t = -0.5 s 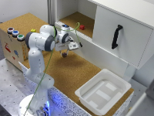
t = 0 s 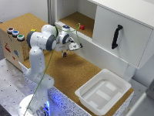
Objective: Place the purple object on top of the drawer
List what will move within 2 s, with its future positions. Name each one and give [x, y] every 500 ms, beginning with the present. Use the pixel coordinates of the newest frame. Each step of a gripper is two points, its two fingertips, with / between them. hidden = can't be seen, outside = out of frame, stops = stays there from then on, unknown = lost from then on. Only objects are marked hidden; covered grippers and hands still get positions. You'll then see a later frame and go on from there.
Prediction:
purple block: [64, 55] [65, 49] [58, 38] [49, 30] hidden
gripper: [67, 52]/[64, 53] [68, 46]/[65, 47] [60, 34]/[57, 35] [50, 26]/[47, 28] [42, 24]/[40, 26]

